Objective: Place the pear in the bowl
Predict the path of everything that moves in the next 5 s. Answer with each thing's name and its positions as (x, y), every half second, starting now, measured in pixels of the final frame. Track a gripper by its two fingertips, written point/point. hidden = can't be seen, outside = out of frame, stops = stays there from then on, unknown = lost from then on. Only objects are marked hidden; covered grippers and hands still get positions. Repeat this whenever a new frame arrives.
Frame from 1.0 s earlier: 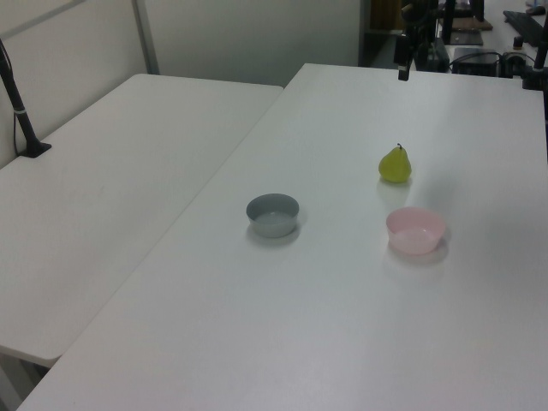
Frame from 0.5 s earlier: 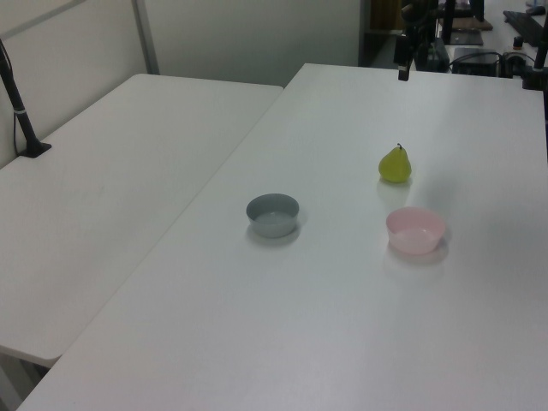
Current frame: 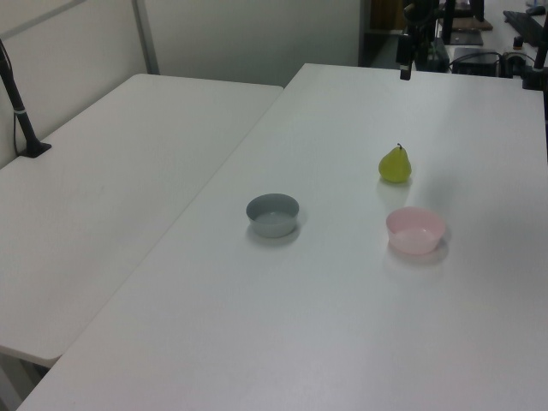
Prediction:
green pear: (395, 165) (395, 165) (395, 165) (395, 165) (395, 165) (395, 165) (392, 165) (390, 164) (388, 161) (387, 136) (391, 123)
gripper: (421, 65)/(406, 80) (421, 64)/(407, 79) (426, 79)/(417, 95) (421, 108)/(416, 126) (412, 130)/(409, 149) (405, 150)/(402, 170) (403, 158)/(401, 179) (400, 162)/(399, 178) (399, 161)/(398, 177) (399, 132)/(397, 147) (402, 123)/(402, 138)

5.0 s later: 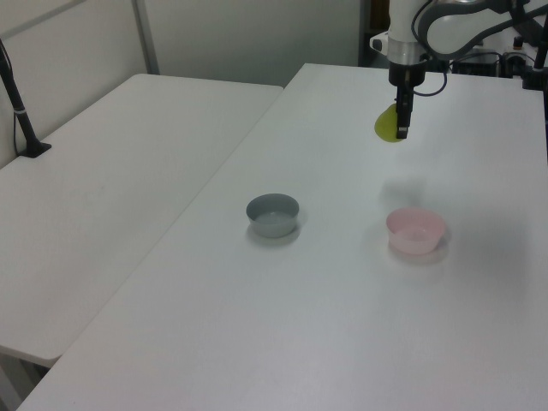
green pear: (391, 123) (392, 138) (399, 163) (409, 184) (414, 203) (413, 217) (416, 223) stops
gripper: (402, 123)/(402, 138) (402, 136)/(408, 153) (407, 161)/(418, 179) (415, 177)/(427, 195) (421, 195)/(434, 214) (418, 208)/(430, 227) (415, 202)/(431, 228) (408, 176)/(422, 201) (410, 123)/(417, 146) (420, 77)/(413, 94) (427, 68)/(416, 85)

